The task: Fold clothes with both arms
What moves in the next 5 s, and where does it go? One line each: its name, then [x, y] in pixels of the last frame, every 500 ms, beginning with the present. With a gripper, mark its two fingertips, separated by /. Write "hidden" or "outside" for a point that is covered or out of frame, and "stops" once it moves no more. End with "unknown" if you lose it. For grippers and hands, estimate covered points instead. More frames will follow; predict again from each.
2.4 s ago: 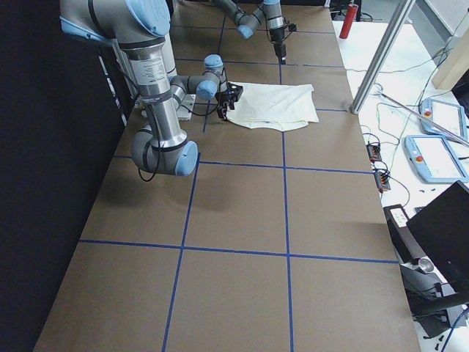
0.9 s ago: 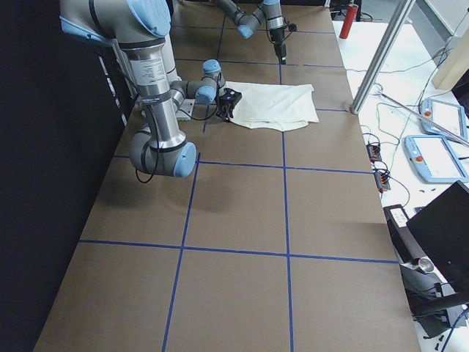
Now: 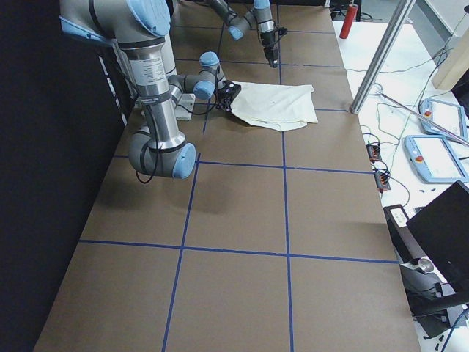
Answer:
cream white shirt: [271, 105] [271, 105] [271, 105] [271, 105] [271, 105] [269, 104] [266, 104] [263, 104] stops
robot's left gripper: [275, 67]/[278, 68] [245, 73]/[249, 75] [233, 78]/[236, 81] [228, 82]/[231, 85] [228, 84]/[229, 86] [228, 80]/[228, 80] [222, 75]/[223, 75] [214, 65]/[215, 65] [232, 66]/[233, 66] [252, 68]/[252, 68] [260, 71]/[260, 72]
robot's right gripper: [231, 112]/[230, 113] [230, 112]/[230, 112] [230, 112]/[230, 112] [230, 112]/[230, 112] [230, 112]/[230, 113] [229, 113]/[229, 114] [223, 106]/[222, 107] [215, 97]/[214, 98] [236, 98]/[236, 99] [253, 103]/[253, 103] [261, 105]/[261, 106]

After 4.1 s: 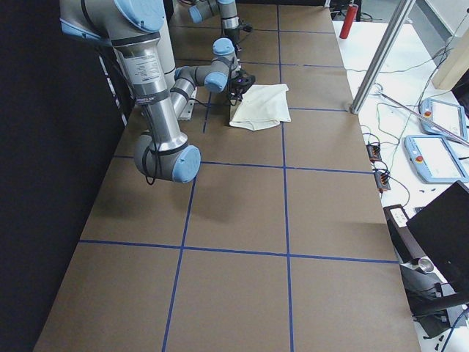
robot's left gripper: [237, 66]/[238, 66] [254, 68]/[254, 68] [261, 73]/[262, 73] [267, 76]/[267, 76] [271, 77]/[271, 78] [275, 79]/[275, 79] [271, 72]/[273, 73] [271, 75]/[271, 75] [266, 83]/[266, 83] [255, 89]/[255, 89] [242, 87]/[242, 87]
robot's right gripper: [241, 100]/[240, 100] [255, 103]/[255, 104] [263, 106]/[262, 106] [267, 110]/[267, 111] [271, 112]/[271, 113] stops

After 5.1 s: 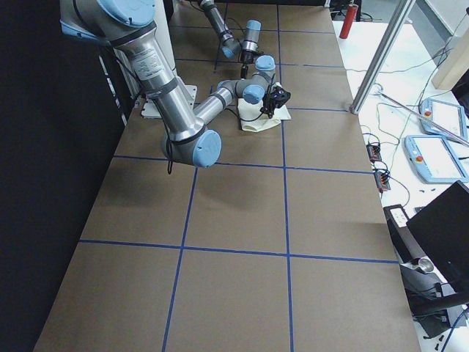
robot's left gripper: [240, 86]/[240, 86] [239, 80]/[239, 80] [252, 78]/[252, 78] [254, 88]/[254, 88] [250, 92]/[250, 92] [251, 87]/[251, 87] [252, 82]/[252, 82] [259, 80]/[259, 80] [264, 82]/[264, 82] [266, 83]/[267, 83] [271, 80]/[271, 80]
robot's right gripper: [272, 115]/[272, 116] [272, 115]/[272, 116] [272, 115]/[272, 116] [272, 115]/[271, 116] [272, 116]/[271, 116] [272, 116]/[271, 117] [272, 116]/[271, 116] [272, 115]/[271, 116] [276, 110]/[268, 118] [280, 104]/[270, 116] [254, 102]/[250, 108]

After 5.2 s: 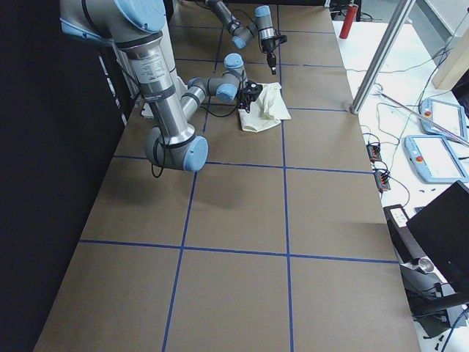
robot's left gripper: [274, 77]/[274, 77] [275, 73]/[275, 73] [275, 73]/[275, 73] [272, 85]/[272, 85] [261, 107]/[261, 107] [265, 113]/[265, 113] [290, 103]/[290, 103] [294, 90]/[294, 90] [284, 57]/[284, 57] [285, 14]/[285, 14] outside
robot's right gripper: [248, 108]/[247, 110] [264, 115]/[264, 115] [288, 126]/[288, 126] [295, 132]/[295, 132] [289, 136]/[289, 136] [288, 136]/[288, 136] [287, 136]/[287, 136] [285, 135]/[285, 135] [284, 154]/[284, 154] [284, 188]/[284, 188] [270, 198]/[270, 200]

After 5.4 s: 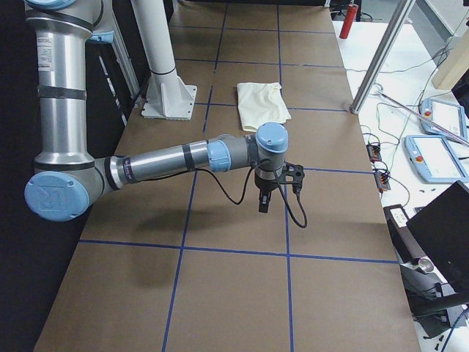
robot's right gripper: [266, 193]/[264, 210] [263, 195]/[259, 217] [259, 199]/[256, 222] [253, 207]/[251, 230] [253, 203]/[251, 226] [254, 198]/[253, 222] [251, 198]/[251, 222] [251, 199]/[250, 223] [250, 200]/[250, 224] [249, 203]/[250, 227] [248, 210]/[252, 234]

